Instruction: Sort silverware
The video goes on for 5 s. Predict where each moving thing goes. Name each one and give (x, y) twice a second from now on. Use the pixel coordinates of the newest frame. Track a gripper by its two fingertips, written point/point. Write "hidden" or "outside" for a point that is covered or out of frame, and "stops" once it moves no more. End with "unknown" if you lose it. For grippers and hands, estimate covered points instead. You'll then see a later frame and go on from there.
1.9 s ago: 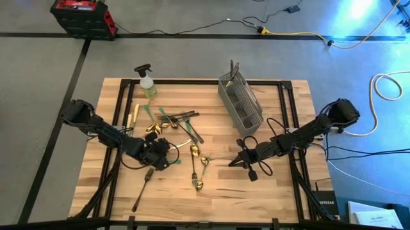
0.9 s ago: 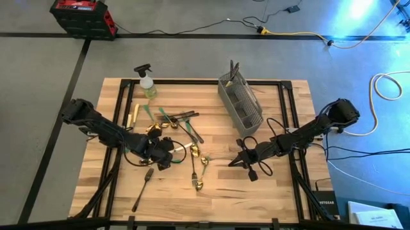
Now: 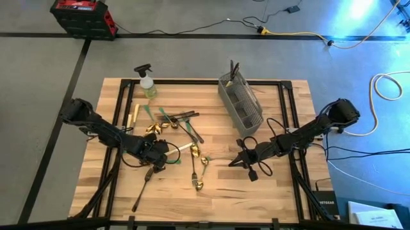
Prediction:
cream-handled table knife: (175, 151) (175, 151) (175, 151) (174, 148) (172, 144) (178, 132) (195, 105) (216, 79) (230, 62) stops
robot's left gripper: (160, 150)/(162, 157) (159, 153)/(160, 156) (160, 154)/(161, 157) (161, 154)/(161, 157) (157, 151)/(157, 154) (160, 141)/(161, 143) (189, 110)/(191, 112) (214, 74)/(216, 76) (227, 69)/(229, 71) stops

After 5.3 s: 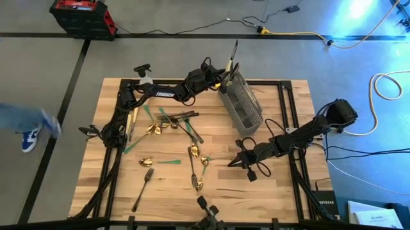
cream-handled table knife: (230, 62) (231, 62) (232, 72) (230, 75) stops
robot's left gripper: (227, 70)/(229, 71) (227, 70)/(229, 72) (227, 71)/(230, 74) (226, 71)/(231, 75) (229, 72)/(232, 77) (191, 107)/(192, 112) (158, 119)/(163, 123) (141, 106)/(147, 107) (132, 106)/(138, 106) (132, 108)/(138, 108) (133, 110)/(138, 110)

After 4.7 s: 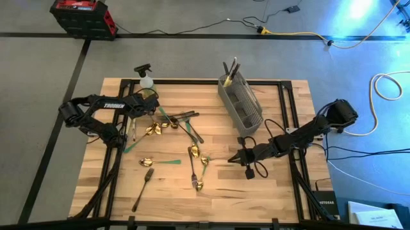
cream-handled table knife: (135, 122) (136, 122) (137, 122) (138, 122) (153, 120) (170, 118) (182, 121) (189, 130) (188, 141) stops
robot's left gripper: (132, 108)/(137, 109) (135, 110)/(137, 110) (136, 111)/(137, 111) (140, 112)/(141, 112) (154, 109)/(155, 109) (173, 101)/(173, 101) (188, 102)/(189, 102) (194, 114)/(195, 114) (196, 124)/(196, 124) stops
robot's right gripper: (228, 161)/(228, 161) (228, 161)/(228, 161) (228, 161)/(228, 161) (228, 161)/(228, 161) (228, 161)/(228, 161) (227, 149)/(227, 149) (226, 141)/(226, 139) (210, 135)/(209, 134) (198, 141)/(198, 141) (193, 143)/(192, 144) (192, 138)/(191, 139)

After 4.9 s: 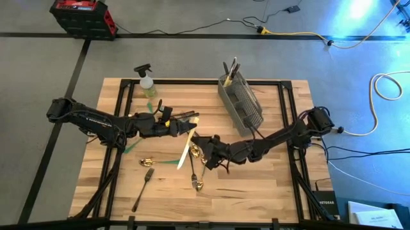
cream-handled table knife: (188, 142) (188, 144) (188, 143) (188, 143) (188, 143) (190, 145) (198, 139) (214, 114) (225, 85) (228, 71) (228, 71)
robot's left gripper: (196, 125)/(196, 125) (196, 125)/(196, 126) (197, 126)/(197, 127) (197, 126)/(197, 126) (197, 126)/(197, 126) (196, 125)/(196, 126) (178, 107)/(181, 110) (149, 99)/(156, 101) (164, 118)/(166, 121) stops
robot's right gripper: (192, 138)/(191, 138) (187, 138)/(186, 138) (181, 139)/(181, 139) (182, 139)/(181, 139) (182, 138)/(182, 138) (183, 138)/(183, 138) (194, 139)/(194, 139) (209, 105)/(209, 105) (221, 71)/(221, 71) (220, 62)/(221, 61) (223, 64)/(224, 64)

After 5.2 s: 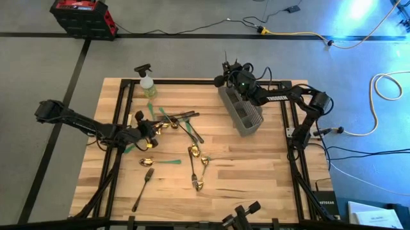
cream-handled table knife: (227, 70) (226, 75) (225, 77) (225, 77) (225, 77) (225, 77) (222, 79) stops
robot's right gripper: (223, 63)/(224, 63) (222, 65)/(225, 64) (222, 65)/(224, 64) (221, 67)/(224, 65) (220, 66)/(223, 65) (220, 67)/(223, 65) (219, 64)/(222, 62) (216, 71)/(220, 69) (201, 118)/(201, 114) (201, 134)/(201, 131) (200, 134)/(200, 130)

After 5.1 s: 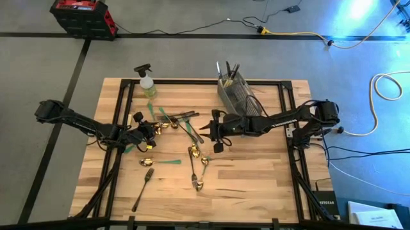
robot's left gripper: (159, 123)/(160, 126) (159, 123)/(160, 126) (167, 128)/(168, 131) (163, 110)/(164, 113) (141, 114)/(140, 117) (129, 118)/(129, 121) stops
robot's right gripper: (199, 134)/(199, 130) (192, 139)/(192, 135) (192, 138)/(191, 135) (192, 138)/(192, 135) (195, 141)/(195, 137) stops

